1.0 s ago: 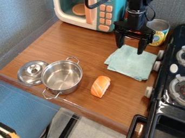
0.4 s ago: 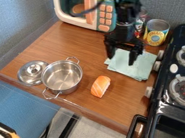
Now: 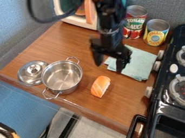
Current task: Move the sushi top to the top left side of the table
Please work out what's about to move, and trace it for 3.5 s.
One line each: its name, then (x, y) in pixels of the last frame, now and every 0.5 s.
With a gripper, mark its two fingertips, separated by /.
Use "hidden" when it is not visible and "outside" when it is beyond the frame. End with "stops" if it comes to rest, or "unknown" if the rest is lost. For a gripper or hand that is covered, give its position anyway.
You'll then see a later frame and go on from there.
salmon sushi: (101, 86) (101, 86) (101, 86) (100, 81) (102, 49) (81, 32) (66, 34) (58, 36)
black robot gripper: (98, 66)/(119, 72) (88, 81)/(108, 90) (90, 89)/(109, 97) (93, 82)/(108, 88) (96, 50)/(111, 55) (75, 33)/(88, 36) (61, 35)/(73, 39) (52, 36)/(64, 40)

